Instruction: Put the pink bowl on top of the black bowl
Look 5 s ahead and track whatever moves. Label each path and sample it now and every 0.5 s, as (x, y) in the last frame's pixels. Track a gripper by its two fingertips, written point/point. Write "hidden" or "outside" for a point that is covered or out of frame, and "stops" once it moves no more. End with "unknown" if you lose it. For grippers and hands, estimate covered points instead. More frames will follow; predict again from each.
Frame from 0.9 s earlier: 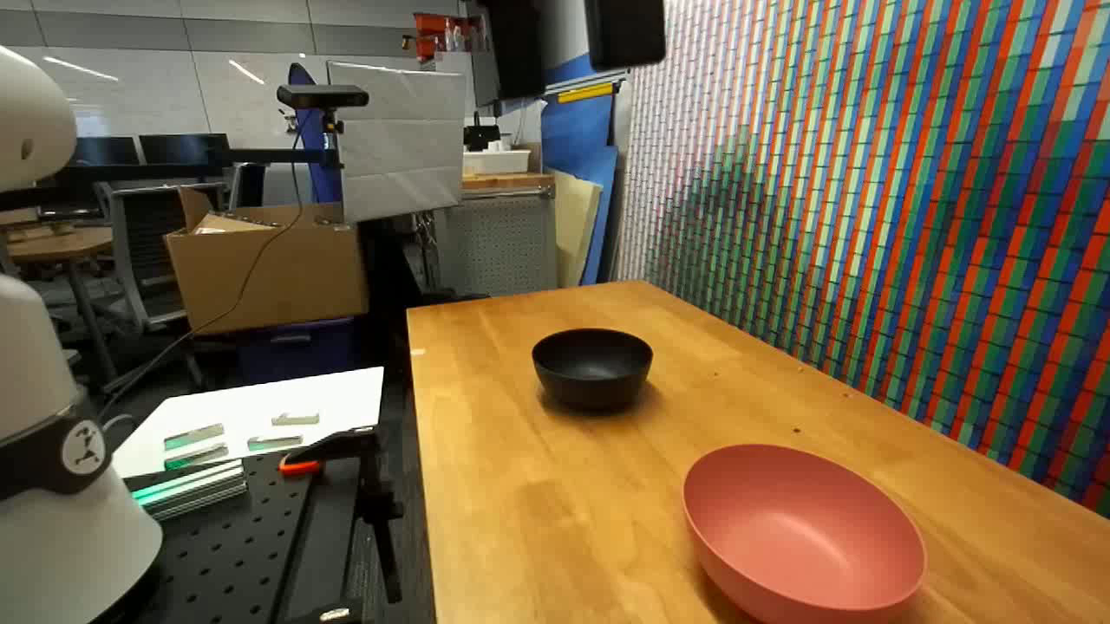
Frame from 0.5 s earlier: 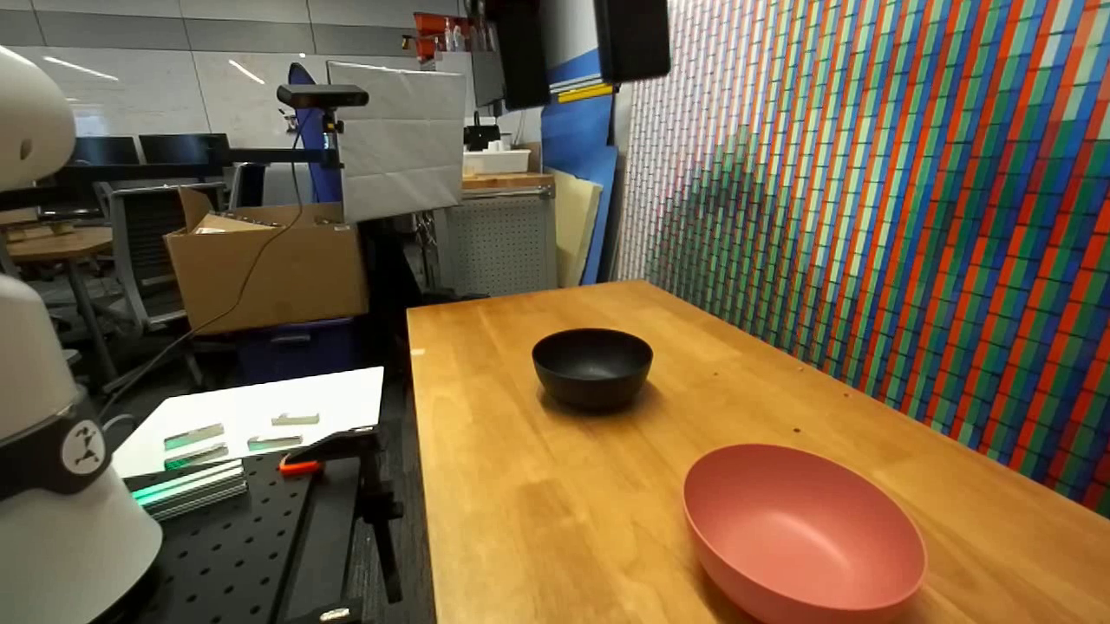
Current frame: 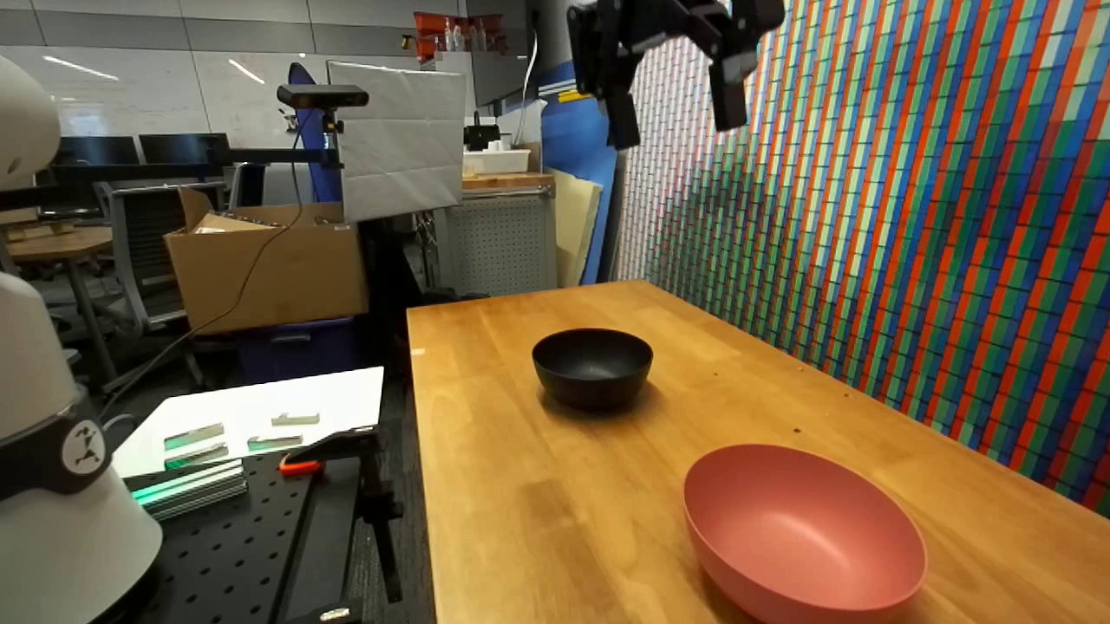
pink bowl: (803, 536) (803, 536) (803, 536) (803, 536) (805, 536) (806, 536) (801, 524) (774, 437) (686, 362) (629, 345) (611, 348)
gripper: (731, 131)/(633, 151) (756, 296)/(674, 284) (775, 406)/(695, 374) (770, 491)/(690, 449) (760, 505)/(681, 472) (722, 489)/(688, 476) (706, 482)/(702, 480) (702, 398)/(698, 397) (625, 338)/(622, 338) (554, 316)/(551, 316) (544, 316)/(541, 316)

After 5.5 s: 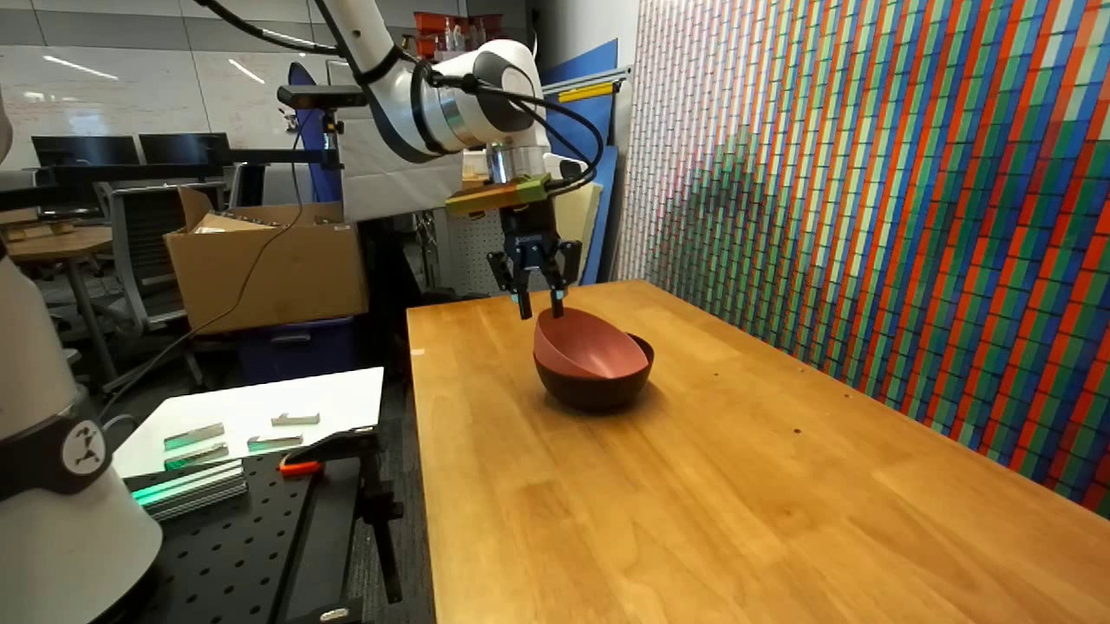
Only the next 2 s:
gripper: (559, 316)/(530, 318) (572, 317)/(518, 320) (572, 324)/(520, 314) (628, 303)/(579, 287) (743, 244)/(679, 234)

